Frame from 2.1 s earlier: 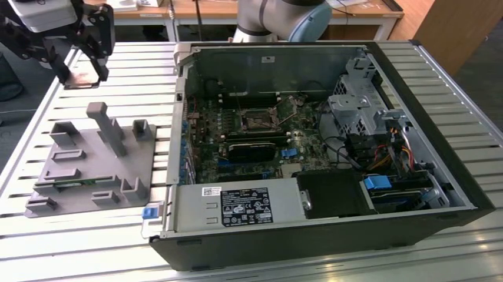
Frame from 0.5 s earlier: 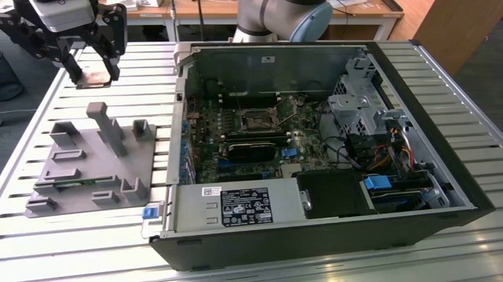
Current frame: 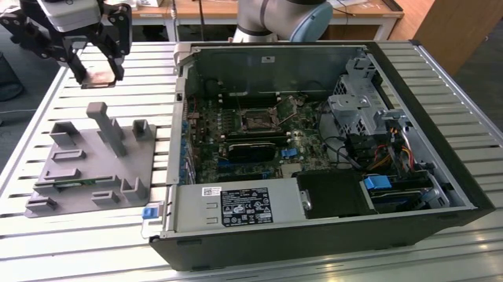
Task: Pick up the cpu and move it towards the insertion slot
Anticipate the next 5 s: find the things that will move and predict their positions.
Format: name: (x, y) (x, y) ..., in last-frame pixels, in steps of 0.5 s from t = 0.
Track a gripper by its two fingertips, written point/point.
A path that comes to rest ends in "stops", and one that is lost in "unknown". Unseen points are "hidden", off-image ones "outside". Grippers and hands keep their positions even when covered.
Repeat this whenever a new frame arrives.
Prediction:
square silver CPU chip: (98, 79) (101, 79) (105, 78) (107, 78) (110, 78) (113, 77) (115, 77) (118, 77) (121, 76) (123, 76) (126, 76)
gripper: (117, 75)/(85, 77) (121, 75)/(88, 77) (124, 75)/(91, 77) (127, 75)/(94, 77) (129, 75)/(97, 77) (132, 75)/(99, 77) (134, 75)/(102, 77) (137, 75)/(105, 77) (139, 75)/(107, 77) (142, 75)/(110, 77) (144, 75)/(113, 76)

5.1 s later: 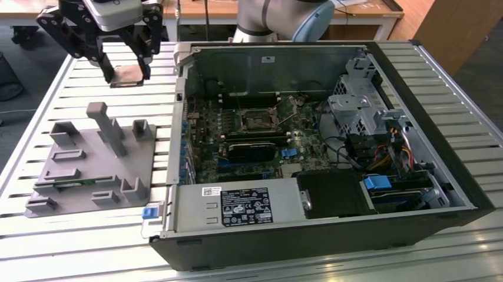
square silver CPU chip: (127, 76) (129, 76) (132, 76) (135, 75) (138, 75) (140, 75) (143, 75) (146, 75) (149, 75) (152, 75) (156, 75)
gripper: (145, 75)/(113, 76) (147, 75)/(116, 76) (150, 75)/(118, 76) (153, 74)/(121, 76) (156, 74)/(124, 76) (158, 74)/(127, 76) (161, 74)/(130, 76) (164, 74)/(133, 76) (167, 74)/(136, 76) (169, 74)/(138, 76) (173, 74)/(142, 76)

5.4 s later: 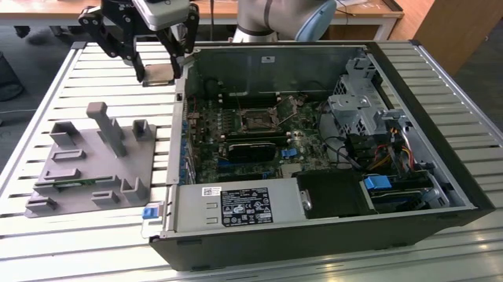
square silver CPU chip: (158, 74) (161, 74) (164, 74) (168, 74) (171, 74) (175, 74) (178, 74) (182, 73) (186, 73) (190, 73) (194, 73)
gripper: (175, 74)/(144, 76) (178, 74)/(148, 76) (181, 74)/(151, 75) (185, 74)/(154, 75) (188, 74)/(157, 75) (191, 73)/(161, 75) (194, 73)/(164, 75) (197, 73)/(167, 75) (201, 73)/(170, 75) (205, 73)/(175, 75) (209, 73)/(179, 75)

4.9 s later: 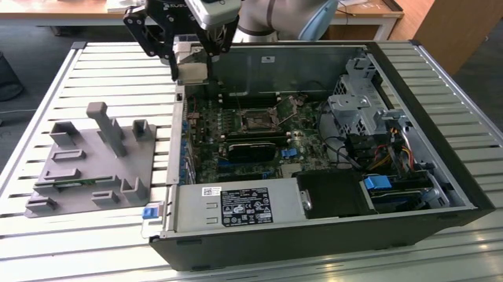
square silver CPU chip: (193, 73) (198, 73) (203, 73) (208, 73) (214, 73) (219, 73) (224, 72) (228, 72) (232, 72) (236, 72) (240, 72)
gripper: (208, 73)/(178, 75) (213, 73)/(184, 75) (218, 73)/(189, 74) (223, 73)/(194, 74) (229, 72)/(199, 74) (234, 72)/(204, 74) (238, 72)/(209, 74) (242, 72)/(213, 74) (246, 72)/(217, 74) (250, 72)/(221, 74) (254, 72)/(225, 73)

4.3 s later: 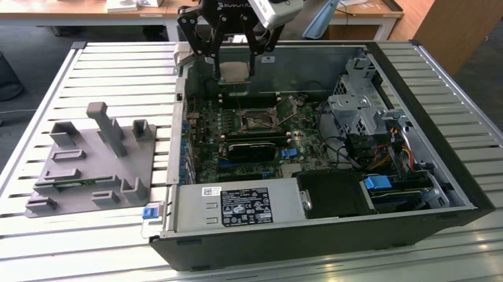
square silver CPU chip: (234, 72) (238, 72) (242, 72) (247, 71) (251, 71) (255, 71) (260, 71) (264, 70) (267, 68) (268, 66) (269, 64)
gripper: (248, 72)/(220, 74) (252, 72)/(224, 73) (256, 72)/(228, 73) (260, 72)/(232, 73) (264, 72)/(236, 73) (268, 71)/(240, 73) (273, 71)/(245, 73) (277, 70)/(249, 72) (279, 69)/(252, 70) (280, 67)/(253, 68) (281, 64)/(254, 66)

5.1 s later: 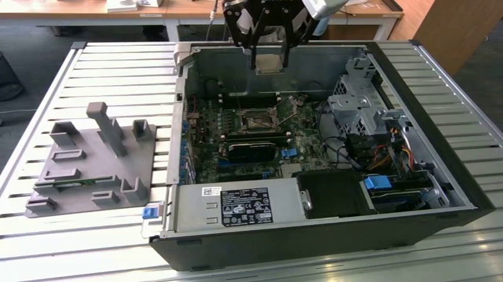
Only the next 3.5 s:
square silver CPU chip: (269, 63) (268, 60) (267, 55) (266, 51) (266, 48) (267, 46) (267, 43) (268, 41)
gripper: (281, 64)/(254, 65) (281, 60)/(254, 62) (279, 56)/(253, 57) (278, 51)/(252, 52) (277, 48)/(252, 49) (276, 45)/(251, 46) (277, 43)/(252, 43) (278, 42)/(254, 42)

